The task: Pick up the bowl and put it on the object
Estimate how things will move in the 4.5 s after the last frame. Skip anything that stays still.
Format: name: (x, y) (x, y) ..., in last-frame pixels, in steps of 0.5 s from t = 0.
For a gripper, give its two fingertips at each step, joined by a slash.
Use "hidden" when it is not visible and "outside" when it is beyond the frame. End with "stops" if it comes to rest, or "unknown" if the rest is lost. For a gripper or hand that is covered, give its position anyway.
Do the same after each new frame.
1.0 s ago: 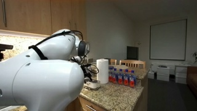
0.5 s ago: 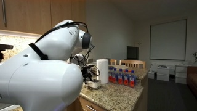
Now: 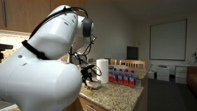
gripper: (92, 82)/(87, 86) (94, 81)/(89, 86) (96, 85)/(89, 90) (96, 95)/(86, 96) (101, 94)/(90, 91) (100, 93)/(90, 91) (100, 93)/(90, 91) (100, 93)/(90, 91) (100, 93)/(90, 91) (102, 90)/(91, 87)

